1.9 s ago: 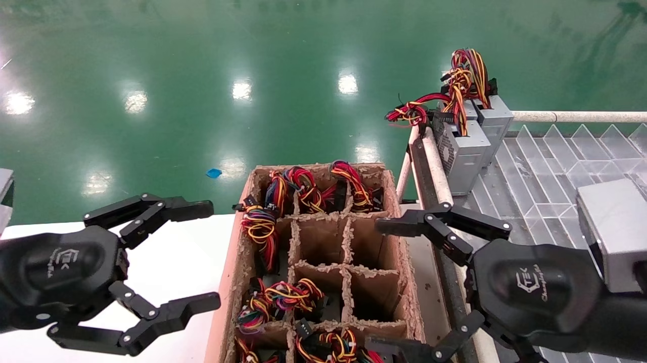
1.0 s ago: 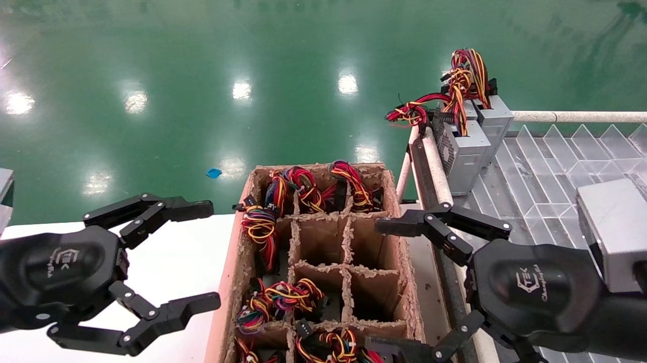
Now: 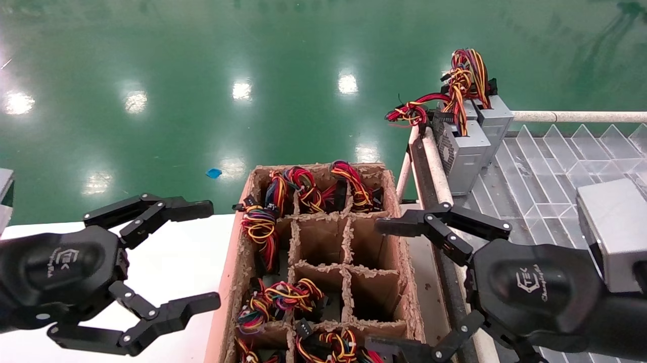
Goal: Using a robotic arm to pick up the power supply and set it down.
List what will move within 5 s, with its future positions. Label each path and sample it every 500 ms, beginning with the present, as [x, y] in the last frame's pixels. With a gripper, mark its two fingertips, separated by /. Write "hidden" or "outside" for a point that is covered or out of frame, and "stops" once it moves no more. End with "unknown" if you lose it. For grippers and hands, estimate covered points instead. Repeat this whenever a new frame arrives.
robot's left gripper: [216, 297]/[212, 207] [216, 297]/[212, 207] [216, 297]/[212, 207] [216, 297]/[212, 207] [216, 297]/[212, 207] [216, 297]/[212, 207] [219, 293]/[215, 209] [228, 275]/[224, 219] [233, 255]/[231, 235] [233, 247]/[233, 242] [233, 247]/[233, 242]
robot's right gripper: [375, 354]/[377, 259] [375, 354]/[377, 259] [375, 354]/[377, 259] [375, 354]/[377, 259] [375, 354]/[377, 259] [376, 352]/[377, 258] [376, 262]/[393, 208] [345, 209]/[369, 175] [331, 190]/[352, 158] [332, 195]/[346, 171] [337, 195]/[344, 184]

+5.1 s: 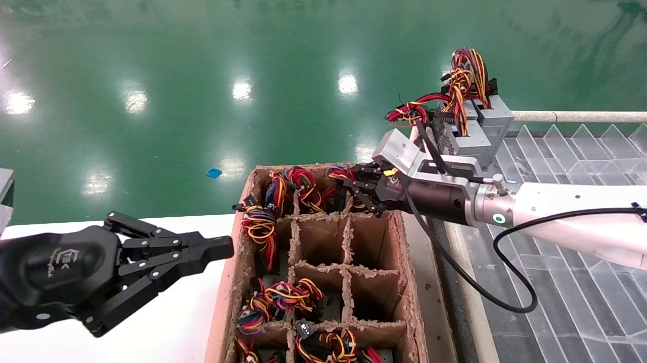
grey power supply with coloured cables: [362, 199] [368, 183] [383, 142] [427, 78] [522, 63] [574, 109] [516, 142] [503, 143] [505, 148] stops
robot's right gripper: [339, 194]/[344, 186] [346, 179]/[347, 177] [375, 94]/[376, 91] outside outside [601, 30]/[603, 27] [519, 76]/[520, 74] [475, 88]/[476, 86] [471, 106]/[472, 104] [470, 109]/[473, 104] [472, 109]/[484, 92]

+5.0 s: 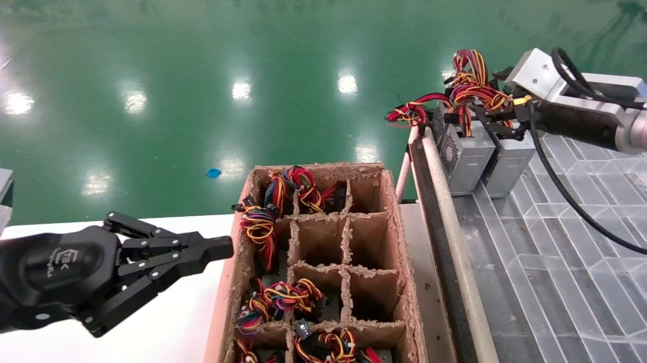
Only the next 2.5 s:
robot's left gripper: [233, 247]/[233, 242] [233, 247]/[233, 242] [233, 247]/[233, 242] [233, 249]/[233, 240] [232, 262]/[229, 229] [224, 284]/[220, 214]
robot's right gripper: [472, 109]/[484, 92] [452, 113]/[475, 79] [419, 159]/[443, 118] [391, 207]/[411, 160] [372, 268]/[386, 206] [375, 354]/[376, 259]

